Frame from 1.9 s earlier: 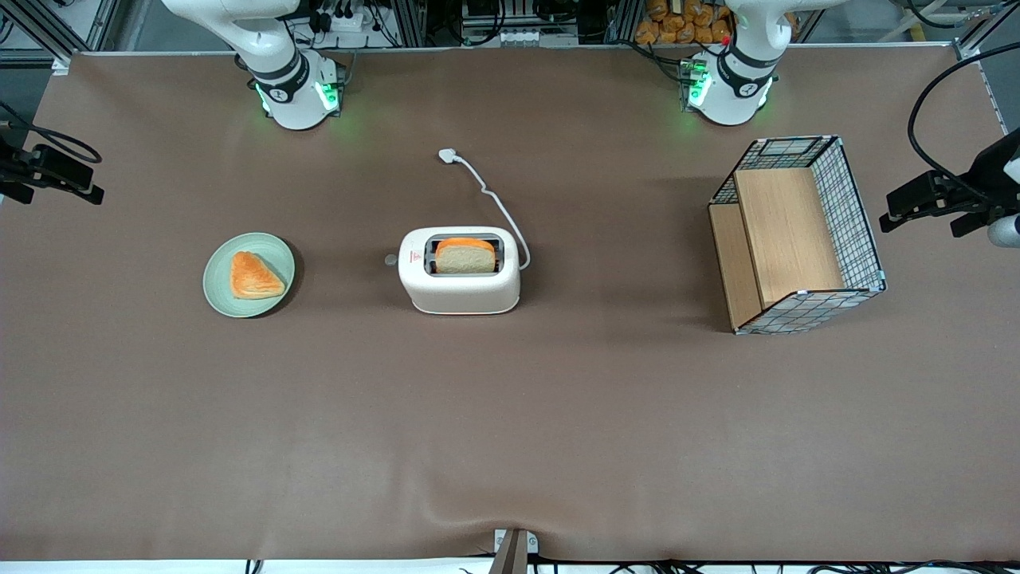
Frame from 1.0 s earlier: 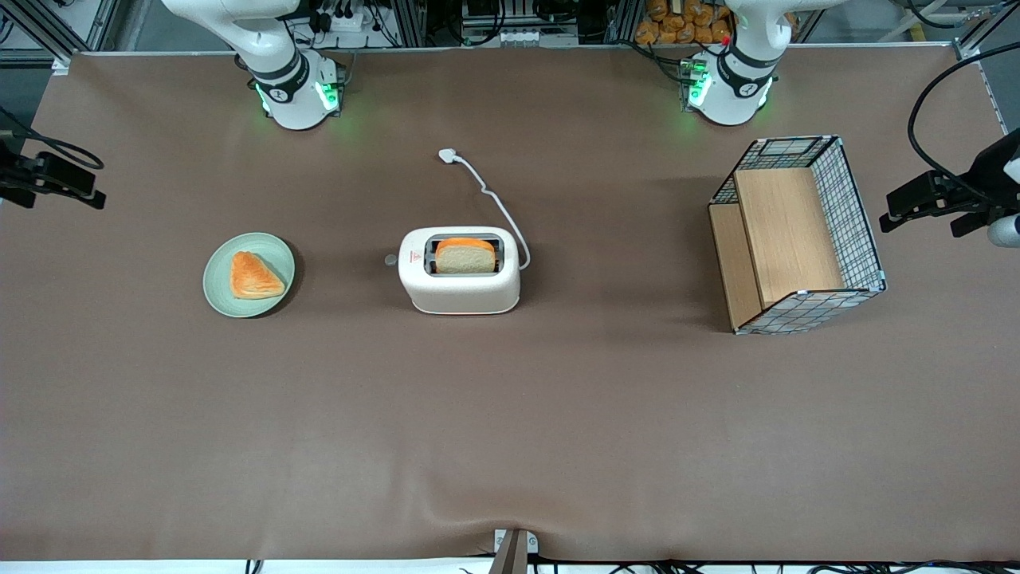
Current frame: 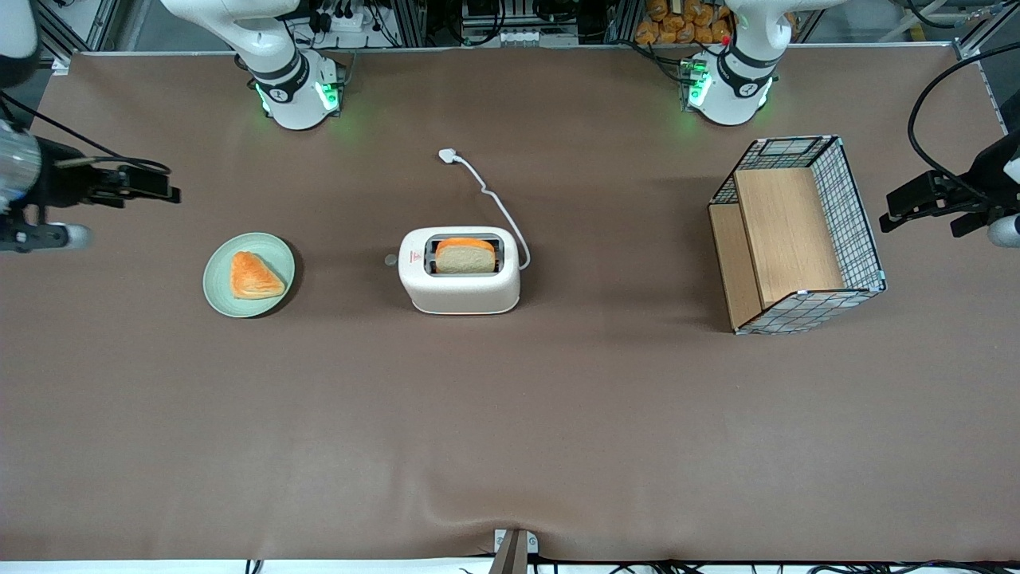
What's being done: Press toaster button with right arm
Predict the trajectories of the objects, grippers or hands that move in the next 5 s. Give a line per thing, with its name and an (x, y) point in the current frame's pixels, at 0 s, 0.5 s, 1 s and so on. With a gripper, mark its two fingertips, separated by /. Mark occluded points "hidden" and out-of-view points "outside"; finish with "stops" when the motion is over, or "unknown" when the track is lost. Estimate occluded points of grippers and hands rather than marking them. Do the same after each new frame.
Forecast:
gripper: (132, 202)/(183, 197) (212, 215)/(259, 210) (297, 245)/(330, 242) (350, 249)/(351, 249) (385, 259)/(386, 259) (388, 257)/(389, 257) (389, 259)/(389, 259) (388, 263)/(389, 263) (389, 266)/(389, 266) stops

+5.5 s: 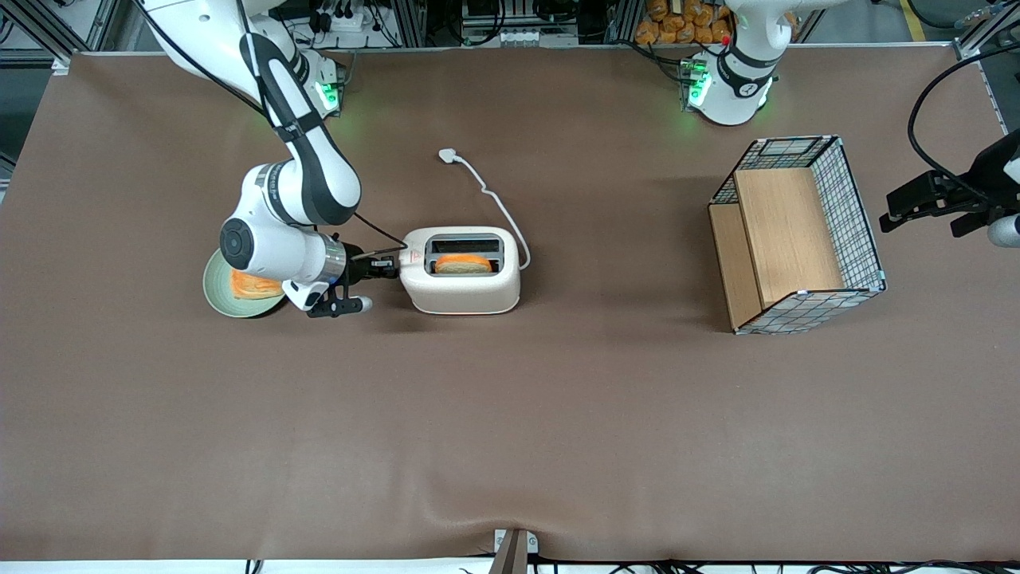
gripper: (394, 274)/(395, 274) (396, 271)/(396, 271) (375, 275)/(388, 272) (289, 280)/(328, 272) (176, 273)/(226, 266) (73, 241)/(129, 238) (39, 218)/(103, 215) (46, 199)/(108, 203) stops

